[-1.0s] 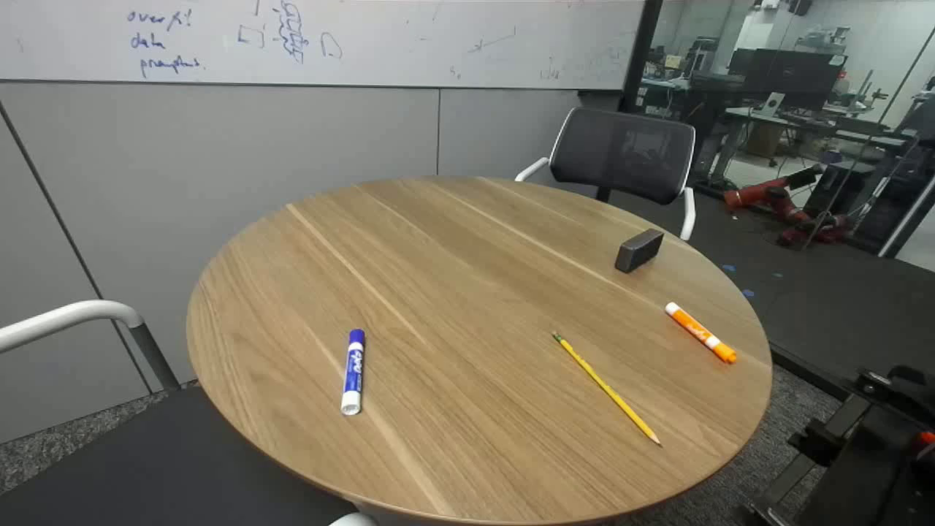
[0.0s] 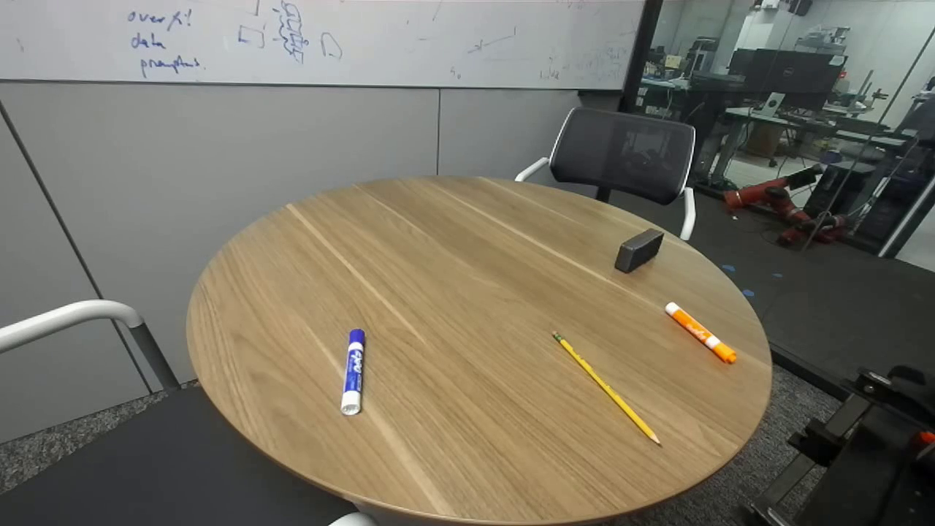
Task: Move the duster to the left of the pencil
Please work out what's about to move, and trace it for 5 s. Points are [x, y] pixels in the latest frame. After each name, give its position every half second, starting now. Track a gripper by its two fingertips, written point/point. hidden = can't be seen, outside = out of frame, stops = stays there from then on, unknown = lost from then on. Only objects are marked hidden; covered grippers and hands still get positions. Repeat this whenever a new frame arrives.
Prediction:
black duster: [638, 250] [638, 250] [638, 250] [638, 250] [638, 250] [632, 240] [622, 224] [611, 207] [573, 219] [523, 310] [502, 423]
gripper: outside [868, 66]/[783, 74] [769, 145]/[698, 144] [717, 206]/[659, 200] [680, 226]/[631, 217] [668, 245]/[622, 236] [652, 253]/[630, 249] [623, 215]/[608, 212] [580, 216]/[564, 215] [524, 288]/[505, 290] [500, 441]/[475, 451]

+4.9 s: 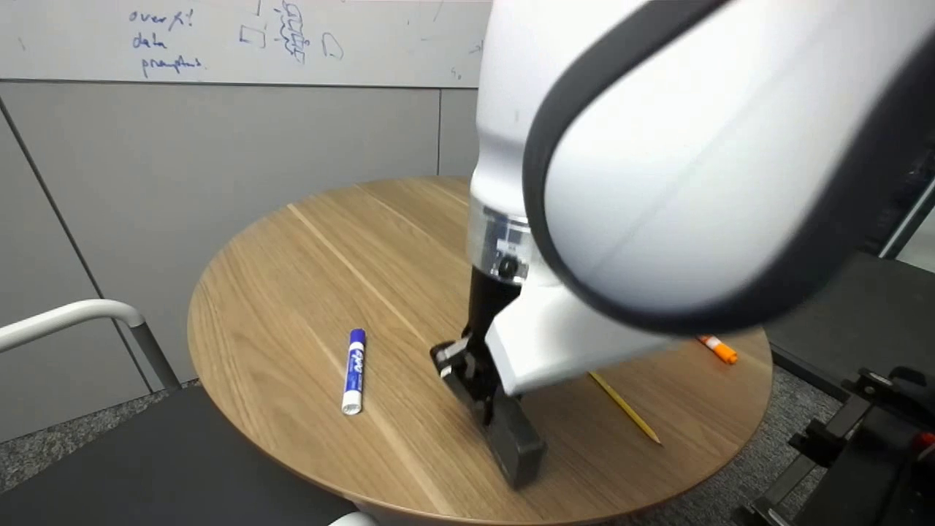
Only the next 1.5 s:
black duster: [501, 425] [506, 419] [511, 412] [516, 406]
gripper: [509, 404]/[485, 412] [501, 457]/[470, 471] [523, 386]/[499, 393] [556, 357]/[492, 374]

